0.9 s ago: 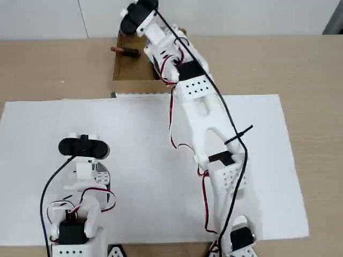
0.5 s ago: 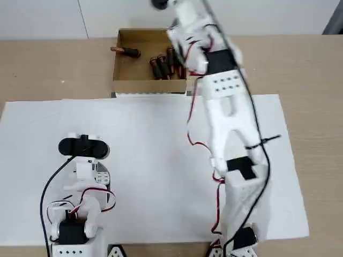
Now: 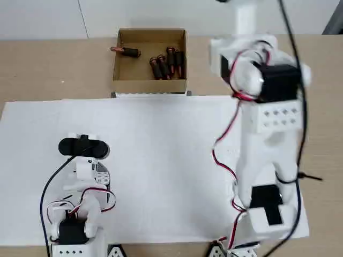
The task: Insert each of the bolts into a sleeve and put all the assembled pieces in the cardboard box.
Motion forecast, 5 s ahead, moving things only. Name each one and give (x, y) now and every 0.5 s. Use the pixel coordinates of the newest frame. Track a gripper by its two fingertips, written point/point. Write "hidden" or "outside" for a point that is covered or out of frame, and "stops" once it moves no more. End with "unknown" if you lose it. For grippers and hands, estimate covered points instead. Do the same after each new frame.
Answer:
right gripper: (227, 42)/(237, 41) (254, 81)/(265, 81) (244, 117)/(254, 118) (236, 133)/(246, 134) (229, 145)/(237, 145) (222, 154)/(230, 153) stops

